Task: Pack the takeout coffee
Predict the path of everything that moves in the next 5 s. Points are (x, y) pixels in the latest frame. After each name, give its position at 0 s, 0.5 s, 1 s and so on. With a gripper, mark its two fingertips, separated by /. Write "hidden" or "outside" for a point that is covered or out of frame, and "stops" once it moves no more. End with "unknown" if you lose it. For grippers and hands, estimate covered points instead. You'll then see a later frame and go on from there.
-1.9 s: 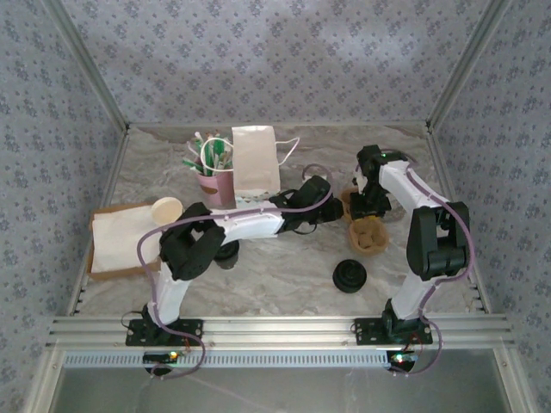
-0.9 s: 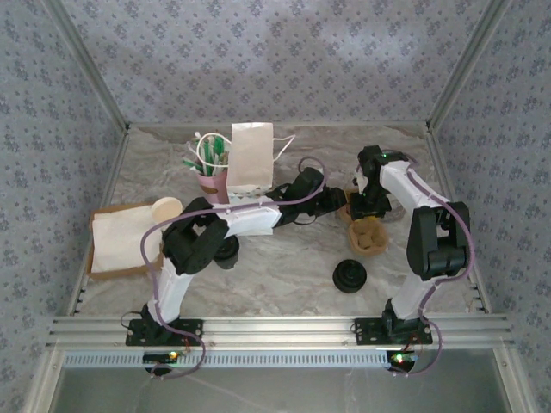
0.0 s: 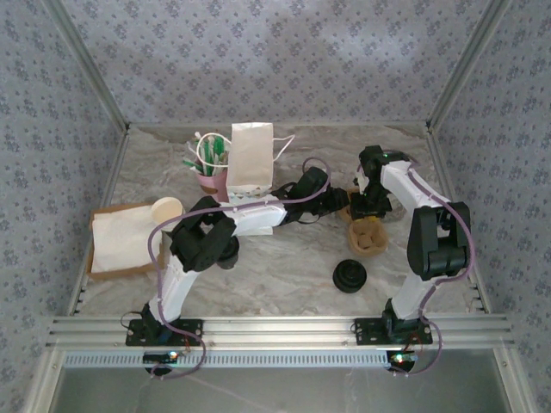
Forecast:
white paper bag with handles: (251, 179) (251, 179) (251, 179) (251, 179) (251, 180) (252, 180) (252, 180) (252, 180) (253, 180) (257, 180) (272, 183)
brown pulp cup carrier: (363, 220) (364, 220) (366, 220) (369, 217) (374, 212) (376, 203) (369, 196) (357, 187) (350, 182) (342, 174) (339, 164)
robot's left gripper: (340, 204)/(347, 201) (342, 205)/(349, 201) (343, 205)/(350, 201) (340, 205)/(354, 199) (340, 199)/(363, 192) (347, 180)/(375, 184) (255, 160)/(279, 162) (214, 165)/(233, 162) (223, 156)/(240, 155) (237, 160)/(241, 159) (254, 159)/(255, 159)
robot's right gripper: (357, 220)/(368, 219) (358, 220)/(369, 220) (358, 219)/(369, 219) (362, 220)/(374, 219) (369, 211)/(382, 212) (372, 201)/(385, 203) (363, 197)/(375, 200) (351, 186)/(361, 188) (346, 184)/(355, 186) (341, 176)/(349, 178) (339, 165)/(347, 168)

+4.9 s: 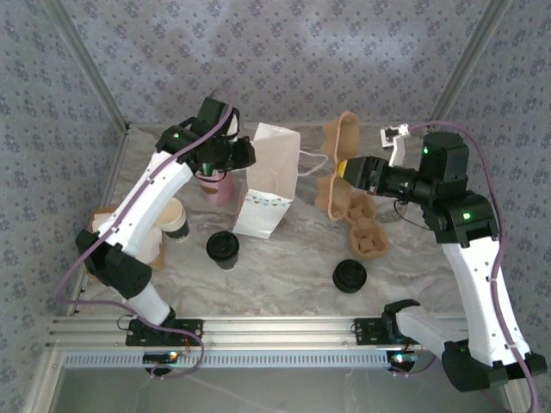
white paper bag with handles: (268, 182) (288, 189) (300, 200) (295, 212) (285, 218) (279, 220) (274, 222) stops
brown pulp cup carrier: (338, 166) (341, 155) (337, 147) (319, 151) (299, 163) (286, 169) (282, 171) (282, 171) (280, 171) (269, 179) (269, 188)
robot's left gripper: (249, 159)/(251, 159) (265, 163)/(266, 162) (279, 178)/(279, 178) (273, 189)/(278, 185) (260, 194)/(270, 188) (248, 202)/(261, 194) (246, 198)/(260, 190) (245, 191)/(261, 182) (246, 187)/(260, 180) (220, 184)/(236, 180) (208, 197)/(228, 190)
robot's right gripper: (339, 168)/(347, 170) (341, 157)/(348, 160) (343, 147)/(350, 151) (321, 150)/(329, 153) (297, 165)/(307, 167) (283, 170)/(294, 171) (277, 173)/(288, 174) (277, 173)/(288, 174) (276, 174)/(287, 175) (265, 180)/(275, 180) (264, 187)/(275, 187)

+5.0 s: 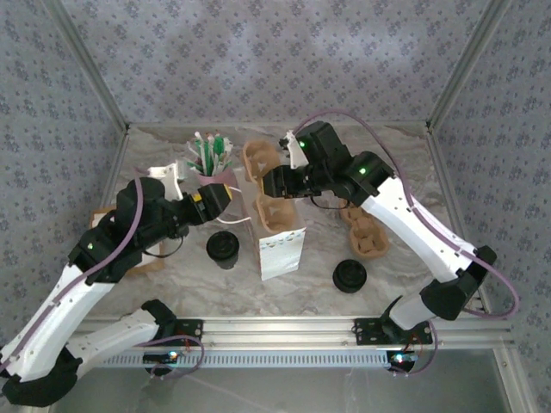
brown pulp cup carrier: (269, 188) (269, 194) (269, 190) (269, 196) (268, 203) (270, 208) (270, 210) (270, 212) (271, 215) (271, 219) (271, 222)
robot's left gripper: (209, 197)/(228, 190) (211, 201)/(230, 193) (216, 203)/(235, 194) (216, 202)/(235, 194) (215, 203)/(233, 194) (221, 202)/(231, 198) stops
robot's right gripper: (264, 188)/(275, 187) (264, 195)/(275, 195) (264, 190)/(276, 190) (262, 193)/(274, 193) (263, 203)/(274, 202) (265, 208)/(277, 206) (264, 210)/(275, 207) (267, 213)/(279, 209) (266, 214)/(278, 210) (268, 221)/(279, 216) (267, 226)/(278, 220)

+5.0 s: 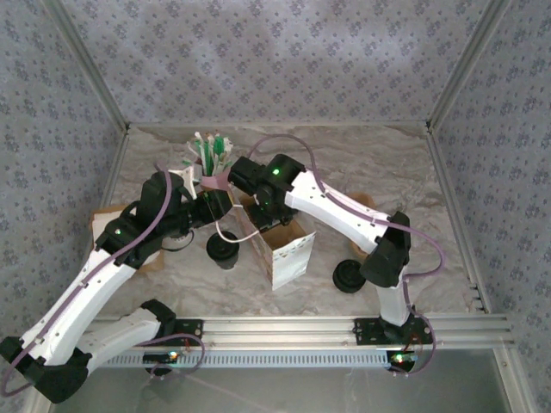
white paper bag with handles: (275, 231) (276, 233) (278, 234) (279, 234) (281, 233) (282, 231) (283, 231) (283, 231) (282, 228) (280, 223) (282, 220)
brown pulp cup carrier: (271, 222) (272, 225) (274, 227) (275, 229) (277, 231) (279, 234) (279, 235) (280, 236) (279, 234) (278, 232) (280, 230)
robot's right gripper: (267, 225)/(278, 220) (267, 231)/(278, 226) (270, 239)/(281, 234) (273, 244)/(283, 239) (275, 244)/(285, 240) (277, 248)/(287, 244) (278, 251)/(288, 247) (277, 253)/(287, 248) (276, 253)/(290, 247) (273, 237)/(290, 232) (272, 224)/(290, 219)

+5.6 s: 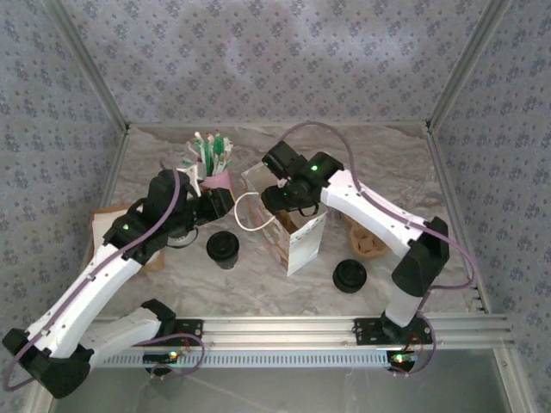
white paper bag with handles: (284, 216) (284, 214) (284, 214) (284, 214) (286, 210) (284, 202) (279, 193) (263, 199) (249, 208) (238, 216) (227, 225)
brown pulp cup carrier: (282, 227) (282, 227) (282, 227) (282, 227) (284, 224) (283, 217) (279, 207) (259, 213) (244, 220) (235, 227) (226, 234)
black lidded coffee cup: (223, 250) (223, 250) (223, 250) (223, 250) (223, 250) (223, 250) (223, 250) (222, 250) (213, 254) (199, 259) (185, 265)
robot's left gripper: (225, 200)/(233, 197) (211, 184)/(224, 179) (203, 197)/(213, 194) (232, 210)/(241, 207) (248, 204)/(255, 200) (251, 189)/(259, 186) (245, 179)/(252, 175) (232, 177)/(245, 172) (194, 200)/(213, 190) (197, 211)/(213, 201) (198, 210)/(211, 201)
robot's right gripper: (271, 208)/(293, 203) (281, 189)/(306, 184) (319, 222)/(339, 219) (319, 248)/(334, 246) (314, 240)/(328, 239) (308, 235)/(323, 233) (300, 229)/(315, 227) (299, 227)/(317, 225) (301, 251)/(321, 246) (276, 255)/(296, 247) (260, 247)/(278, 239)

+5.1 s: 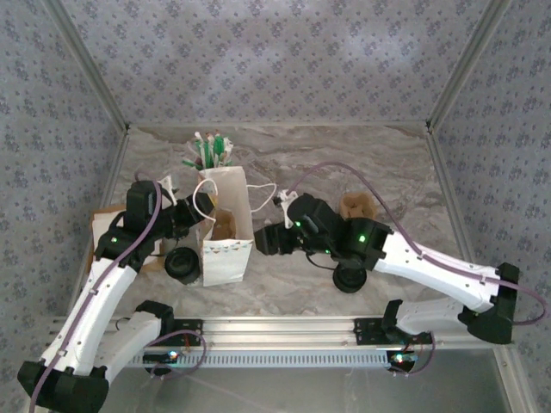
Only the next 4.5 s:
white paper bag with handles: (225, 226) (225, 226) (244, 209) (276, 181) (275, 187) stops
brown pulp cup carrier: (224, 236) (224, 236) (245, 222) (273, 198) (274, 202) stops
robot's left gripper: (198, 210)/(211, 201) (199, 209)/(212, 201) (204, 208)/(217, 199) (209, 195)/(226, 184) (200, 197)/(218, 186) (194, 201)/(216, 187) (178, 204)/(203, 191) (159, 212)/(186, 200) (132, 222)/(162, 211) (128, 224)/(158, 214)
robot's right gripper: (257, 237)/(274, 231) (247, 222)/(256, 220) (270, 203)/(271, 203) (300, 177)/(301, 177) (299, 177)/(300, 177) (296, 183)/(314, 181) (297, 201)/(325, 196) (246, 249)/(275, 227) (200, 258)/(226, 231) (186, 265)/(205, 240)

